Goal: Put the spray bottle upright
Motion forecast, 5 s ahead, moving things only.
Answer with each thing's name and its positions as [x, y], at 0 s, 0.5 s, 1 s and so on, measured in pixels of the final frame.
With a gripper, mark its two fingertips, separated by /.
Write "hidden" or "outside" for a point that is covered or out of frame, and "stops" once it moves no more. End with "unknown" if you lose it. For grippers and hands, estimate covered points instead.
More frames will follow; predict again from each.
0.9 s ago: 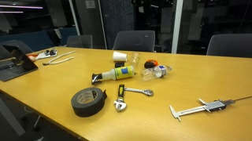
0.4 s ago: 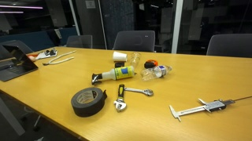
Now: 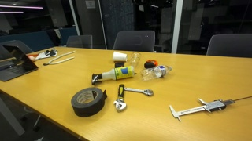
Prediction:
spray bottle with yellow label: [115, 74] [115, 74] [115, 74] [115, 74] [115, 74] [114, 74] [114, 74] [113, 74] [112, 74] [108, 72] [101, 68]
gripper: [196, 12]/[151, 22] [158, 24]/[127, 26] [108, 37]/[100, 31] [108, 45]/[107, 37] [120, 60]/[120, 53] [121, 66]/[122, 59] [122, 71]/[123, 65] [119, 76]/[119, 70] [119, 77]/[119, 73] [115, 77]/[113, 72] [110, 73]/[107, 67]

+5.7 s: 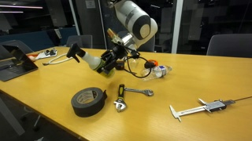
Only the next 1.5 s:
spray bottle with yellow label: [93, 61] [91, 67] [89, 72] [88, 75]
black tape roll: [89, 102] [85, 106] [81, 111] [78, 114]
gripper: [98, 73]/[96, 66] [89, 83]/[89, 77] [83, 82]/[83, 78] [82, 76]/[82, 73]

